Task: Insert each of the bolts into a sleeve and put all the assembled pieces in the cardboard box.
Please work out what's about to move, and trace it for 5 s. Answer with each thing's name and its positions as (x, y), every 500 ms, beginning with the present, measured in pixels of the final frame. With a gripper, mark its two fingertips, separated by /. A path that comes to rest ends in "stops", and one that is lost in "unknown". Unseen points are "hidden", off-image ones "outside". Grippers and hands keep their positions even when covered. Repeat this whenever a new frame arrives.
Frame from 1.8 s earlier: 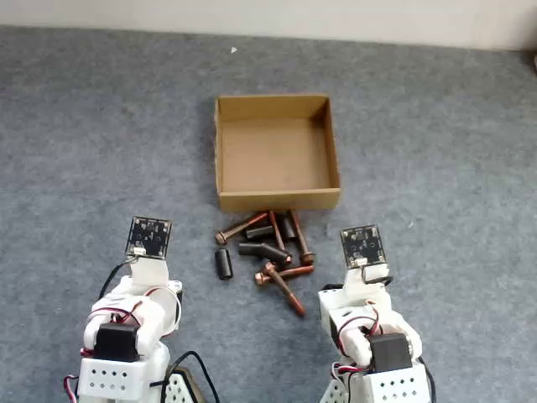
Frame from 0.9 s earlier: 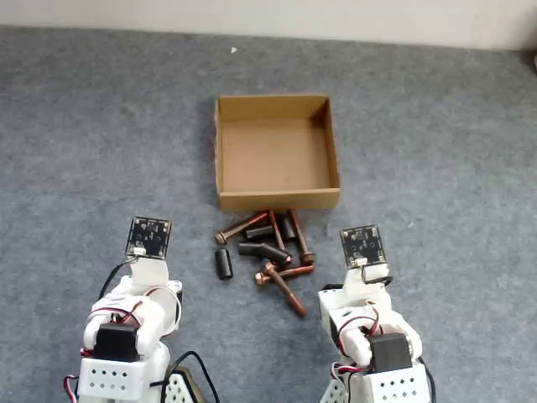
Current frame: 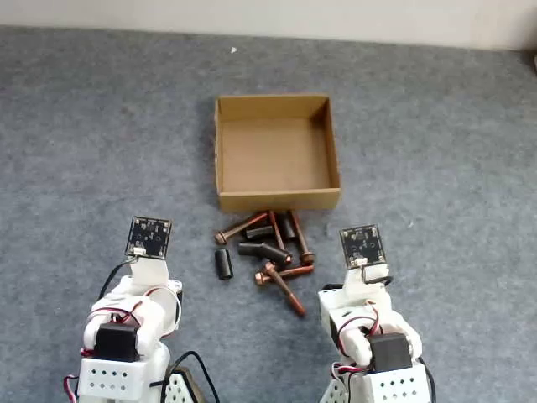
copper bolt: (284, 289) (284, 289) (284, 289) (284, 289) (284, 289) (284, 289) (285, 290) (287, 294) (293, 301) (299, 307) (299, 307)
copper bolt: (284, 274) (284, 274) (284, 274) (284, 274) (284, 274) (284, 274) (284, 276) (285, 279) (287, 284) (289, 290) (289, 290)
copper bolt: (279, 238) (279, 238) (279, 238) (279, 238) (279, 238) hidden hidden hidden hidden (289, 249) (289, 249)
black sleeve: (274, 254) (274, 254) (274, 254) (274, 254) (274, 254) hidden hidden hidden hidden (331, 270) hidden
left gripper: (154, 273)/(162, 274) (154, 273)/(162, 274) (154, 270)/(162, 271) (140, 263)/(151, 264) (125, 261)/(156, 261) stops
right gripper: (347, 279)/(355, 277) (347, 279)/(355, 277) (361, 277)/(373, 276) (350, 248)/(373, 245) (308, 245)/(331, 233) (270, 257)/(290, 239) (266, 261)/(283, 244) (277, 264)/(292, 248) (298, 266)/(313, 254) (320, 268)/(334, 260) (327, 270)/(342, 263)

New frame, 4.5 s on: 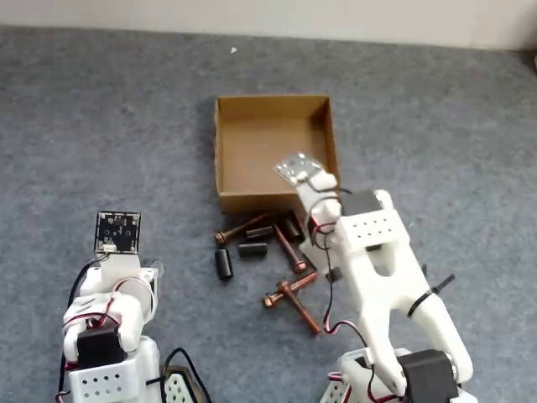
copper bolt: (299, 307) (299, 307) (299, 307) (299, 307) (299, 307) (299, 307) (299, 307) (298, 307) (293, 307) (289, 307) (285, 307)
left gripper: (122, 260)/(158, 260) (122, 260)/(158, 260) (122, 260)/(158, 260) (122, 259)/(157, 258) (130, 251)/(164, 252) (177, 249)/(213, 260) (221, 261)/(256, 267) (257, 272)/(290, 273) (265, 279)/(291, 280) (273, 287)/(291, 287) (271, 283)/(283, 284)
right gripper: (320, 268)/(334, 260) (327, 270)/(342, 263) (335, 273)/(350, 266) (345, 268)/(360, 263) (364, 244)/(379, 243) (382, 247)/(397, 250) (401, 245)/(416, 250) (416, 244)/(431, 251) stops

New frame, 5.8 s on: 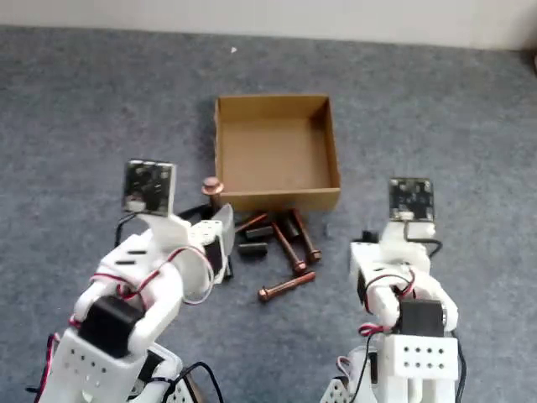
copper bolt: (216, 204) (200, 204) (198, 205) (218, 206) (239, 211) (241, 216) (239, 220) (250, 228) (258, 251) (279, 258) (301, 247)
black sleeve: (371, 241) (307, 229) (282, 246) (264, 260) (264, 261) (266, 261) (270, 256) (272, 259) (271, 264) (283, 262) (301, 249)
left gripper: (211, 204)/(228, 204) (190, 199)/(210, 196) (188, 201)/(209, 196) (209, 202)/(229, 198) (231, 206)/(250, 204) (233, 212)/(253, 210) (230, 217)/(251, 214) (242, 225)/(262, 223) (249, 245)/(270, 243) (256, 250)/(287, 259) (227, 243)/(239, 241)
right gripper: (364, 233)/(378, 235) (294, 227)/(315, 221) (269, 247)/(289, 235) (250, 261)/(269, 245) (249, 262)/(268, 246) (251, 263)/(270, 245) (254, 258)/(275, 241) (257, 261)/(275, 244) (257, 265)/(276, 249) (269, 260)/(291, 243) (284, 243)/(308, 228)

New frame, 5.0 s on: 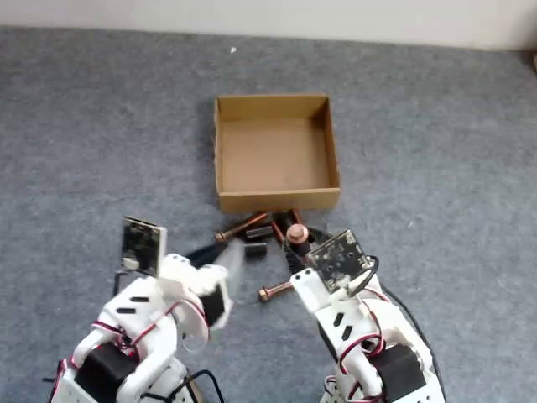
copper bolt: (301, 247) (314, 233) (312, 222) (293, 158) (294, 154) (301, 161) (307, 165) hidden (309, 166) stops
black sleeve: (301, 249) (314, 234) (312, 223) (292, 156) hidden hidden hidden hidden (309, 165) stops
left gripper: (227, 243)/(239, 241) (184, 237)/(195, 236) (161, 244)/(176, 244) (157, 246)/(173, 247) stops
right gripper: (284, 243)/(308, 228) (298, 229)/(323, 219) (297, 219)/(322, 211) (283, 155)/(303, 148) (289, 158)/(305, 152) (294, 163)/(314, 157) (297, 164)/(323, 157) (291, 210)/(315, 201) (281, 232)/(303, 220) (277, 232)/(299, 221) (276, 230)/(296, 219)

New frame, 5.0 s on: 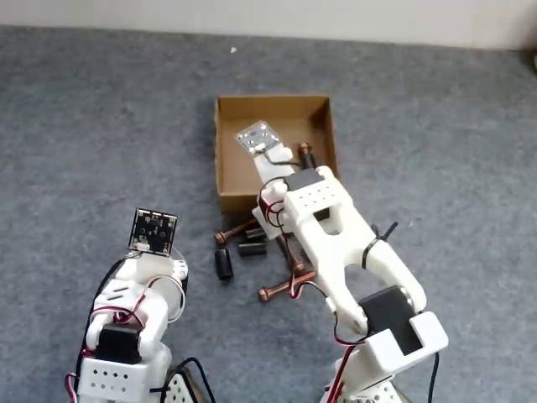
copper bolt: hidden (307, 239) (315, 249) stops
left gripper: (158, 247)/(174, 248) (158, 247)/(174, 248) (158, 247)/(174, 248) (158, 247)/(174, 248) (158, 247)/(174, 248) (158, 246)/(175, 249) (157, 240)/(176, 247) (179, 231)/(195, 246) (227, 235)/(231, 256) (255, 237)/(253, 258) (273, 237)/(268, 258)
right gripper: (276, 230)/(296, 219) (281, 234)/(299, 226) (291, 240)/(306, 233) (310, 236)/(325, 231) (330, 238)/(346, 234) (340, 231)/(356, 228) (361, 222)/(377, 222) (390, 233)/(405, 237) (409, 235)/(424, 241) (417, 236)/(431, 243) (420, 236)/(435, 243)

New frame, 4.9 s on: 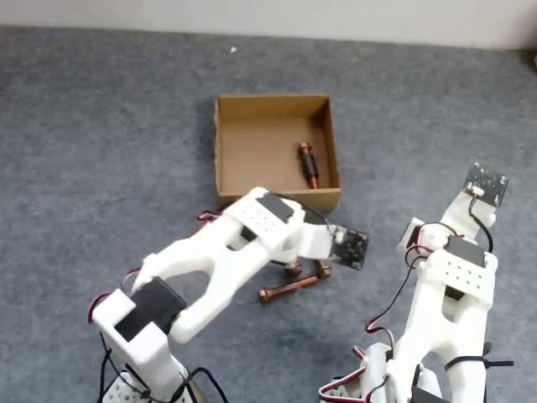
copper bolt: (286, 250) hidden hidden hidden hidden (242, 173) (235, 180) (229, 188) (234, 194) (240, 198) (241, 197)
black sleeve: hidden hidden hidden hidden hidden (349, 211) (302, 219) (254, 226) (251, 224) (256, 222) (257, 222)
left gripper: (272, 237)/(267, 258) (277, 239)/(273, 257) (282, 242)/(278, 256) (272, 230)/(271, 242) (249, 191)/(258, 200) (233, 169)/(248, 174) (224, 174)/(239, 175) (216, 179)/(231, 176) (221, 186)/(236, 182) (228, 191)/(244, 188) (229, 190)/(244, 188)
right gripper: (420, 236)/(435, 243) (420, 236)/(435, 243) (420, 236)/(435, 243) (428, 226)/(442, 233) (387, 211)/(406, 214) (338, 208)/(360, 205) (290, 219)/(312, 209) (242, 230)/(263, 212) (239, 232)/(259, 211) (245, 230)/(263, 209) (245, 230)/(263, 208)

